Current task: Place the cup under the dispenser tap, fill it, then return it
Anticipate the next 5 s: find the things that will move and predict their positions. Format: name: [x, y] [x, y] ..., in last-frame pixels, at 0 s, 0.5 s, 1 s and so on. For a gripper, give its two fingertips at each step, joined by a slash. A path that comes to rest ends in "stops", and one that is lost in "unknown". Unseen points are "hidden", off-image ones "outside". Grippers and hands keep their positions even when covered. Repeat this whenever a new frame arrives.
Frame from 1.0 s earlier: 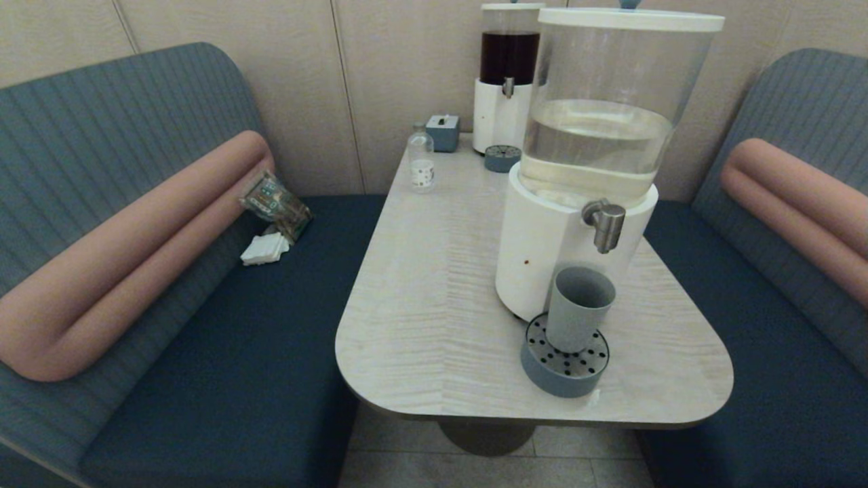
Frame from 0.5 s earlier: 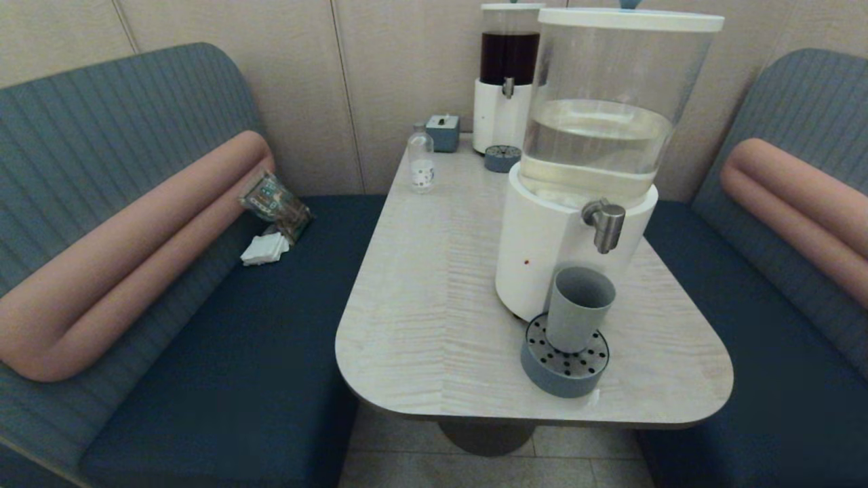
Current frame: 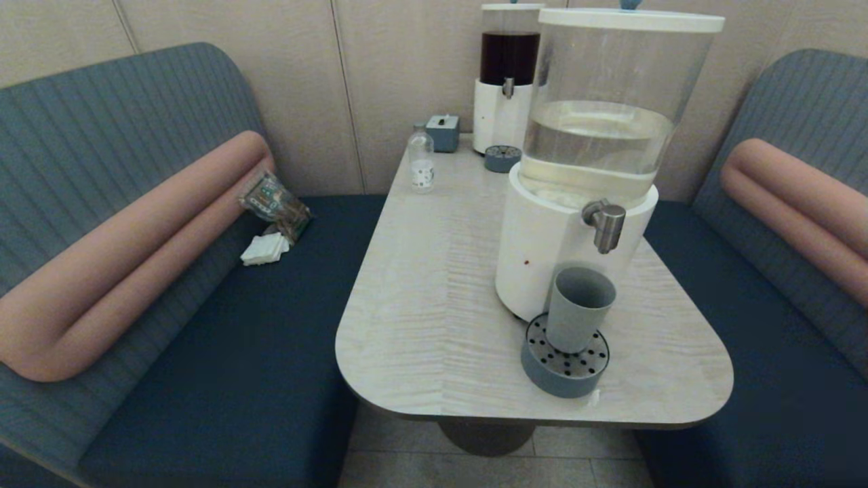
grey cup: [578, 309] [578, 309] [578, 309] [578, 309] [578, 309] [579, 309] [580, 308] [580, 307] [577, 303] [574, 299] [562, 302]
robot's left gripper: outside outside [264, 159]/[275, 171] [375, 216]/[396, 257] [488, 273]/[530, 320] [520, 296]/[570, 347] [549, 297]/[602, 351] [557, 285]/[609, 334] [554, 282]/[605, 327] [559, 286]/[590, 313] [548, 290]/[580, 317]

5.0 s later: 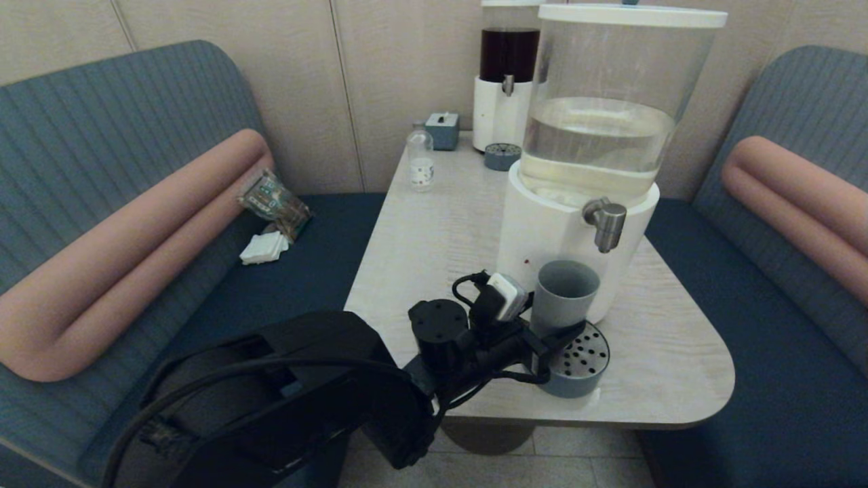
grey cup: [562, 302] [475, 248] [406, 226] [397, 237] [395, 252] stops
robot's left gripper: [548, 290]/[580, 317] [462, 240]/[491, 259] [399, 221]/[426, 233] [391, 233]/[416, 243] [390, 246]/[419, 258] [387, 248]/[423, 263] [373, 257]/[414, 273] [354, 264]/[387, 278] [263, 221]/[264, 222] outside outside

